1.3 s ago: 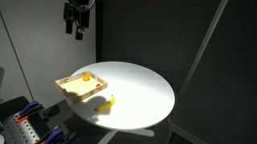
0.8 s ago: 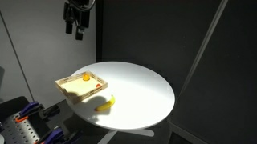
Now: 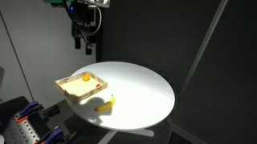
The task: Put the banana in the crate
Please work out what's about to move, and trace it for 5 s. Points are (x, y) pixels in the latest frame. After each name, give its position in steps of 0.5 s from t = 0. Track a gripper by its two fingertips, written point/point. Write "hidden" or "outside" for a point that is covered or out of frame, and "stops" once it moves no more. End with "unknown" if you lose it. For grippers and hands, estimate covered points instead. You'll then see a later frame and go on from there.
gripper: (88, 55)/(78, 49) (97, 66)/(88, 60) (106, 76)/(97, 69) (110, 82)/(101, 76) (109, 85)/(100, 79) (109, 86)/(100, 79) (109, 89)/(99, 83) (111, 95)/(101, 89) (111, 100)/(102, 93) (112, 103)/(103, 97) (112, 104)/(104, 98)

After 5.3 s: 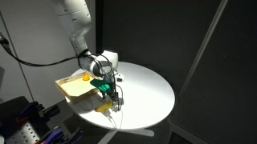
yellow banana: (106, 105) (107, 106) (108, 107) (108, 106) (107, 100) (101, 93) (93, 86) (88, 82) (85, 81) (84, 80) (83, 79)
gripper: (113, 105)/(104, 99) (114, 106)/(105, 101) (113, 108)/(107, 104) (112, 108)/(109, 106) (112, 101)/(108, 99) (107, 91)/(103, 90) (98, 84)/(94, 83) (91, 82)/(88, 80) (90, 81)/(86, 79) stops

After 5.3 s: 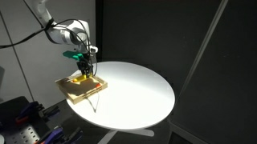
yellow banana: (82, 78) (80, 77) (78, 76) (78, 77) (79, 79) (80, 82) (80, 84) (83, 85) (83, 88) (83, 88) (82, 90)
gripper: (88, 78)/(84, 77) (84, 77)/(81, 76) (83, 76)/(79, 75) (81, 77)/(78, 75) (82, 80)/(78, 78) (82, 83)/(78, 82) (83, 85)/(79, 83) (86, 85)/(83, 84) (86, 86)/(82, 84) (88, 85)/(80, 81) (87, 78)/(79, 75)

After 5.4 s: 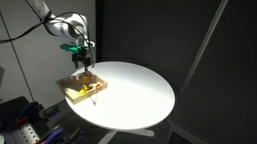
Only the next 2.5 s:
gripper: (86, 71)/(77, 68) (85, 66)/(77, 63) (86, 63)/(78, 59) (79, 61)/(72, 57) (75, 59)/(65, 54) (74, 59)/(64, 54)

